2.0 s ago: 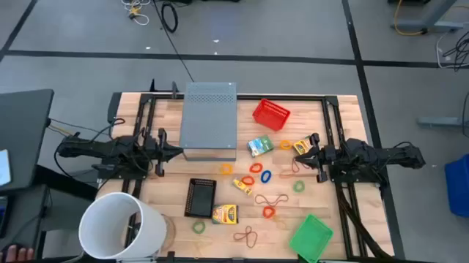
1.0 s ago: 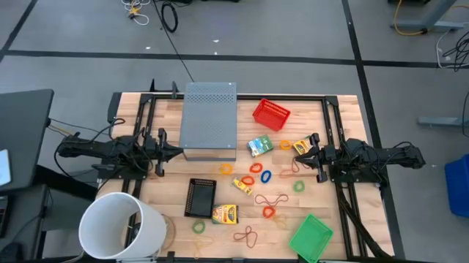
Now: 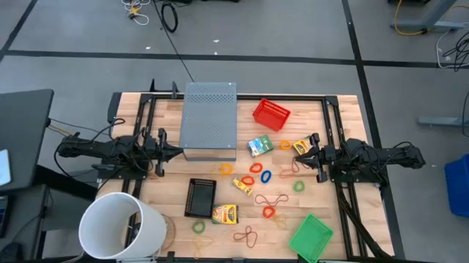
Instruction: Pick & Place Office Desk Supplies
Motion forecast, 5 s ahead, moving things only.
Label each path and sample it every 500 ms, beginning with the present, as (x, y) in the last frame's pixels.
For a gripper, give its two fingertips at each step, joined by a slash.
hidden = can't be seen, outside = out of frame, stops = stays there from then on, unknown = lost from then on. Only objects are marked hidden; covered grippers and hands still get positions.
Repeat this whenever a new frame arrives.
robot's left gripper: (184, 150)/(184, 151) (184, 150)/(184, 151) (184, 150)/(184, 151) (185, 149)/(185, 151) (188, 153)/(187, 167) (191, 165)/(187, 179) (198, 173)/(194, 188) (206, 176)/(201, 191) (211, 177)/(206, 193) stops
robot's right gripper: (295, 159)/(294, 157) (295, 159)/(294, 157) (295, 159)/(294, 157) (295, 157)/(294, 156) (294, 155)/(294, 153) (286, 155)/(287, 148) (273, 167)/(273, 158) (253, 186)/(252, 178) (246, 192)/(245, 184) stops

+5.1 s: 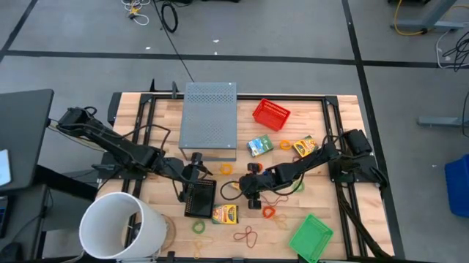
green and blue crayon box: (259, 145) (259, 145) (259, 145) (259, 145) (259, 145) (259, 145) (259, 145) (260, 145) (259, 148) (253, 159) (241, 169)
small narrow yellow box: (242, 188) (239, 190) (239, 194) (239, 198) (239, 198) (239, 198) (239, 198) (239, 198) (239, 198) (239, 198) hidden
robot's left gripper: (213, 175)/(208, 191) (215, 174)/(211, 190) (214, 177)/(208, 193) (214, 178)/(208, 193) (209, 164)/(207, 181) (200, 160)/(199, 176) stops
robot's right gripper: (243, 192)/(243, 185) (242, 190)/(242, 190) (243, 203)/(242, 194) (258, 175)/(258, 167) (260, 187)/(259, 179) (254, 167)/(255, 159) (254, 158)/(255, 150) (254, 157)/(255, 149) (255, 155)/(255, 155) (247, 169)/(247, 169) (239, 182)/(239, 182)

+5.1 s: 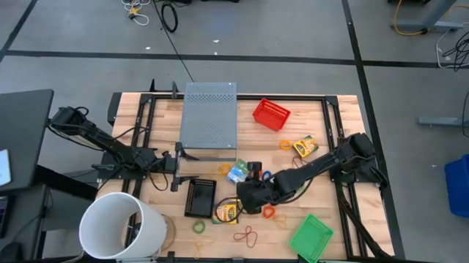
green and blue crayon box: (239, 172) (239, 172) (239, 170) (240, 167) (238, 172) (233, 182) hidden hidden hidden (214, 195) (205, 191)
robot's left gripper: (201, 161)/(199, 177) (201, 162)/(199, 178) (201, 162)/(199, 178) (201, 162)/(199, 178) (201, 162)/(199, 178) (201, 163)/(199, 179) (201, 163)/(199, 179) (201, 163)/(199, 179) (201, 163)/(199, 179) (200, 170)/(196, 186) (198, 174)/(191, 191)
robot's right gripper: (241, 183)/(241, 183) (243, 189)/(242, 181) (245, 185)/(242, 177) (241, 177)/(239, 172) (241, 178)/(240, 178) (231, 192)/(231, 192) (232, 202)/(232, 202) (229, 207)/(229, 207) (226, 207)/(226, 207) (218, 201)/(218, 201) (202, 189)/(202, 189)

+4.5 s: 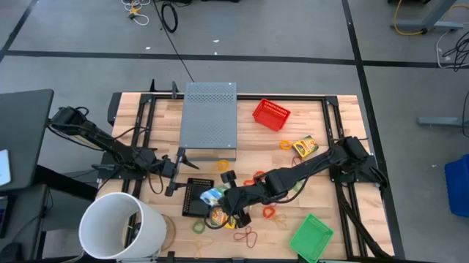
green and blue crayon box: (214, 195) (205, 191) (195, 186) (186, 182) (189, 182) (192, 182) (194, 181) stops
robot's left gripper: (200, 170)/(196, 186) (198, 174)/(191, 191) (196, 174)/(191, 189) (195, 177)/(192, 185) (197, 182)/(194, 187) (197, 182)/(195, 187) (198, 181)/(196, 186) (201, 180)/(200, 186) (202, 180)/(201, 185) (204, 174)/(201, 190) (206, 174)/(202, 191)
robot's right gripper: (218, 201)/(218, 201) (202, 189)/(202, 189) (195, 185)/(195, 185) (193, 182)/(193, 182) (202, 184)/(202, 182) (217, 189)/(215, 179) (224, 190)/(223, 181) (228, 191)/(226, 182) (228, 192)/(226, 183) (228, 193)/(227, 184) (230, 200)/(228, 191)

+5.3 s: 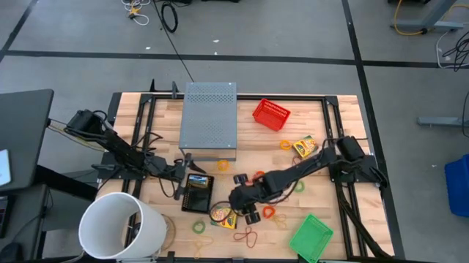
yellow crayon box: (224, 217) (224, 217) (224, 217) (224, 217) (224, 216) (223, 210) (222, 209) (227, 196) (233, 183) hidden hidden
robot's left gripper: (207, 174)/(203, 190) (211, 174)/(206, 191) (211, 173)/(207, 191) (211, 172)/(207, 190) (211, 172)/(207, 190) (211, 172)/(207, 190) (211, 174)/(206, 192) (211, 179)/(205, 197) (222, 177)/(217, 195) (225, 169)/(222, 187) (230, 168)/(228, 182)
robot's right gripper: (237, 208)/(234, 199) (242, 215)/(238, 208) (240, 216)/(235, 211) (239, 219)/(234, 214) (235, 216)/(234, 215) (234, 212)/(234, 212) (231, 214)/(231, 214) (237, 200)/(237, 200) (240, 184)/(240, 184) (237, 178)/(237, 178) (235, 175)/(235, 175)

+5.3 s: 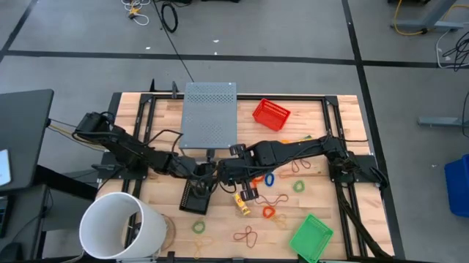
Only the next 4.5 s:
yellow crayon box: hidden (222, 169) (218, 169) (201, 170) (192, 180) (189, 188) (188, 191) (192, 191) stops
robot's left gripper: (230, 171)/(230, 177) (229, 169)/(229, 175) (227, 169)/(226, 174) (203, 168)/(200, 174) (194, 182)/(192, 187) (192, 186)/(190, 191) (190, 190)/(188, 195) (194, 190)/(193, 195) (196, 188)/(195, 193) (197, 186)/(195, 191)
robot's right gripper: (235, 176)/(235, 176) (233, 169)/(233, 165) (233, 170)/(232, 161) (232, 180)/(231, 172) (223, 188)/(222, 181) (213, 201)/(212, 193) (213, 204)/(211, 197) (210, 200)/(209, 192) (208, 194)/(207, 180) (201, 196)/(200, 182)

